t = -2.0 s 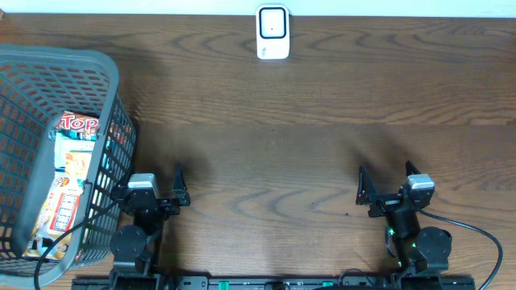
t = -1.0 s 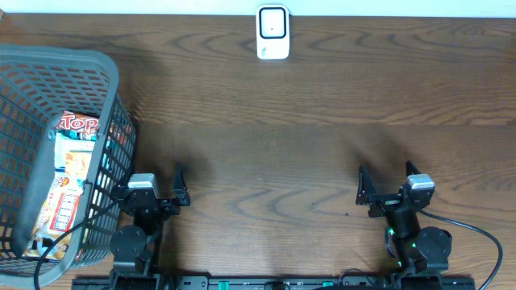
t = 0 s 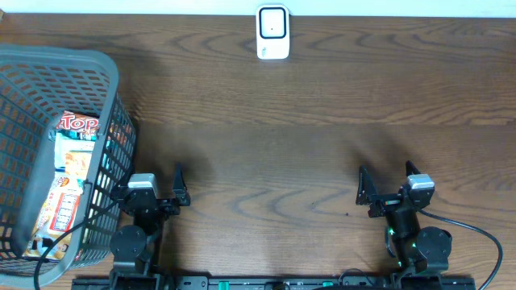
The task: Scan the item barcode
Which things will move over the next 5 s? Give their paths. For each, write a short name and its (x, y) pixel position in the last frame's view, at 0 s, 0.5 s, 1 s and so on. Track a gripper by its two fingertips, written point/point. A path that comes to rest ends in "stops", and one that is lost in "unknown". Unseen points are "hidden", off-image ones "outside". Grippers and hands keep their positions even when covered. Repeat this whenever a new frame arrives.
robot's left gripper: (134, 166)/(177, 165) (134, 166)/(177, 165) (134, 166)/(177, 165) (134, 166)/(177, 165) (134, 166)/(177, 165) (134, 166)/(177, 165) (134, 166)/(177, 165) (134, 165)/(177, 165) (138, 154)/(183, 158) (150, 144)/(196, 162) (189, 107)/(225, 133)

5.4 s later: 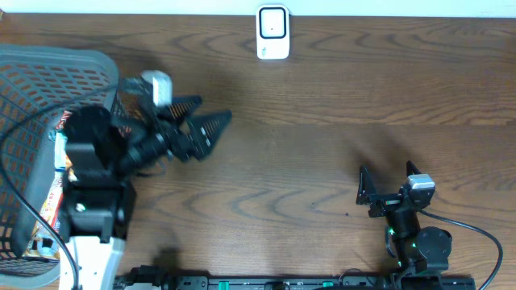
white and yellow snack bag: (58, 216) (58, 216) (58, 216) (58, 216) (58, 216) (56, 202) (53, 185) (28, 137) (58, 92) (192, 97) (261, 137)
small orange tissue pack: (78, 164) (78, 164) (78, 164) (78, 164) (78, 164) (78, 159) (79, 152) (81, 146) stops
robot's left gripper: (197, 95)/(226, 109) (50, 128)/(76, 87) (45, 219)/(46, 170) (74, 237)/(47, 211) (72, 227)/(40, 204) (84, 229)/(51, 208) (65, 218)/(63, 217) (8, 159)/(7, 157) (32, 89)/(32, 87) (197, 83)/(199, 83) (266, 130)/(267, 130)

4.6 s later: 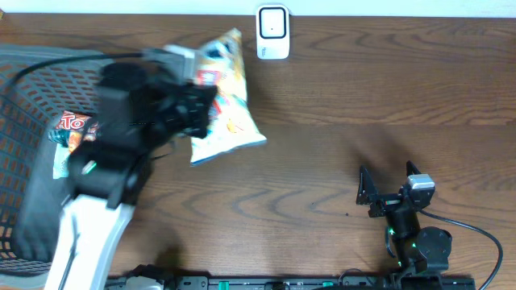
white and yellow snack bag: (223, 101) (264, 143) (272, 161) stops
small orange tissue pack: (81, 145) (81, 145) (81, 145) (81, 145) (81, 145) (81, 145) (81, 145) (81, 145) (81, 145) (79, 142) (76, 136)
robot's left gripper: (218, 90)/(219, 90) (268, 136)/(278, 139) (278, 117)/(285, 118) (271, 144)/(272, 144) (281, 166)/(283, 166) (254, 115)/(294, 118) (63, 100)/(108, 72) (34, 150)/(59, 118) (63, 152)/(85, 126) (87, 145)/(94, 137) (87, 138)/(88, 136)

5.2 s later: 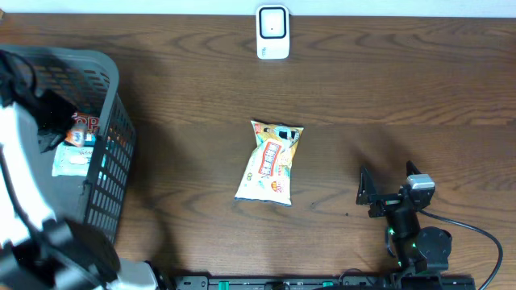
small orange tissue pack: (74, 134) (122, 119) (169, 105) (215, 143) (223, 156) stops
robot's left gripper: (67, 127)/(68, 125) (45, 118)/(47, 116) (172, 104)/(174, 104) (220, 141)/(222, 141) (221, 154)/(223, 154) (203, 157)/(240, 159) (184, 102)/(230, 97) (23, 149)/(62, 105) (57, 183)/(70, 151) (77, 181)/(88, 154) (89, 163)/(90, 161)

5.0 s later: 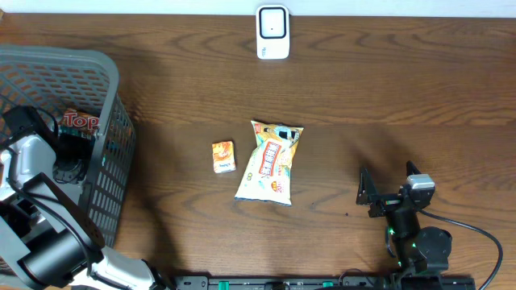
light teal wipes pack: hidden (66, 147) (152, 120) (242, 114) (303, 129) (309, 135) (314, 142) stops
robot's left gripper: (89, 163)/(90, 161) (51, 140)/(53, 136) (131, 103)/(134, 102) (271, 114)/(274, 115) (295, 143)/(298, 143) (296, 143)/(325, 143) (283, 115)/(319, 116) (89, 82)/(135, 53) (40, 142)/(59, 110) (76, 145)/(94, 121) (92, 141)/(105, 124)

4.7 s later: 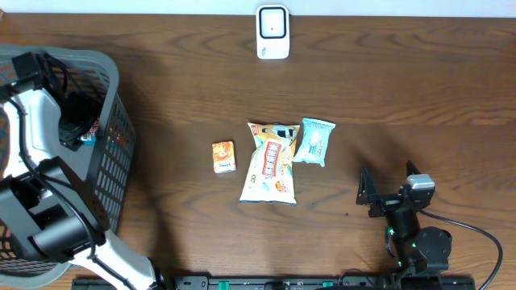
red Top chocolate bar: (93, 126) (93, 133) (81, 132) (164, 94) (267, 92) (327, 135) (333, 161) (332, 166) stops
robot's left gripper: (82, 139)/(100, 115) (97, 135)/(102, 129) (82, 134)/(83, 133) (101, 72)/(103, 71) (284, 102)/(286, 102) (334, 140)/(336, 141) (329, 152)/(349, 157) (249, 86)/(275, 88) (60, 94)/(90, 74) (49, 137)/(74, 111) (75, 150)/(101, 124)

